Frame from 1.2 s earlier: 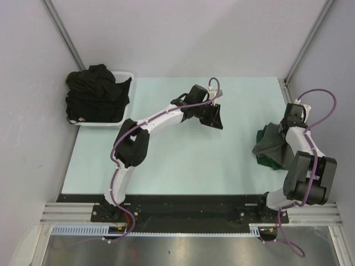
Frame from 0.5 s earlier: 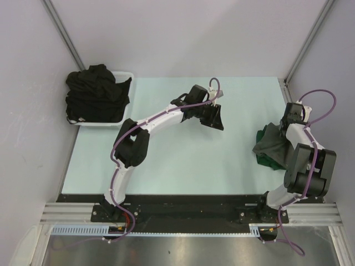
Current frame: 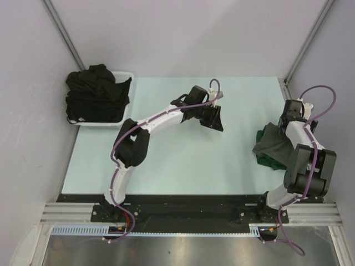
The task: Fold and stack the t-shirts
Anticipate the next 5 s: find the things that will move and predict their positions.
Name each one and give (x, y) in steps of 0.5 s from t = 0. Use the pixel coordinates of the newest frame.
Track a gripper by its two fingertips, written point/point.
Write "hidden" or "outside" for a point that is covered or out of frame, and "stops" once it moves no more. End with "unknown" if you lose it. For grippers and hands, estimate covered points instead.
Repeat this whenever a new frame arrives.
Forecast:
robot's left gripper: (219, 129)/(223, 130) (217, 131)/(221, 132) (215, 130)/(219, 132) (212, 131)/(216, 132) (210, 130)/(215, 132) (209, 129)/(214, 131) (204, 126)/(210, 128) (205, 120)/(212, 123) stops
robot's right gripper: (291, 136)/(308, 141) (290, 118)/(310, 127) (284, 125)/(303, 134) (285, 131)/(303, 139) (285, 134)/(302, 143) (285, 121)/(303, 131) (272, 133)/(291, 143) (281, 137)/(301, 145) (286, 150)/(306, 159) (284, 147)/(301, 159) (278, 148)/(294, 160)

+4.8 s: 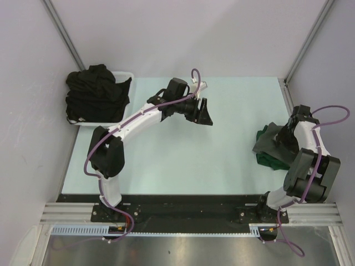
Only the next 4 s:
robot's left gripper: (205, 121)/(212, 124) (205, 121)/(212, 123) (205, 121)/(212, 123) (204, 120)/(211, 123) (192, 115)/(200, 117) (171, 103)/(182, 105) (155, 96)/(166, 95) (158, 100)/(169, 99) (159, 102)/(170, 102)
robot's right gripper: (279, 147)/(295, 159) (276, 151)/(292, 164) (280, 147)/(296, 159) (270, 118)/(288, 128) (237, 97)/(255, 103) (214, 95)/(233, 95) (199, 107)/(217, 104) (196, 105)/(215, 101) (196, 102)/(214, 99)

